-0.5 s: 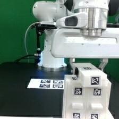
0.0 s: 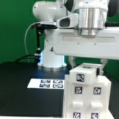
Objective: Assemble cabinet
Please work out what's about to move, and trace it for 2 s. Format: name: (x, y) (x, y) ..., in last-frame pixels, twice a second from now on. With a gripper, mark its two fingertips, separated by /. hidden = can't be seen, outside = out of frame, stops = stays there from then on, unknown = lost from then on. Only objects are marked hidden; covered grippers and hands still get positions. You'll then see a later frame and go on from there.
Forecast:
gripper: (77, 73)/(97, 75) (80, 74)/(95, 76) (85, 73)/(90, 77) (87, 73)/(89, 77) (92, 56)/(98, 56)

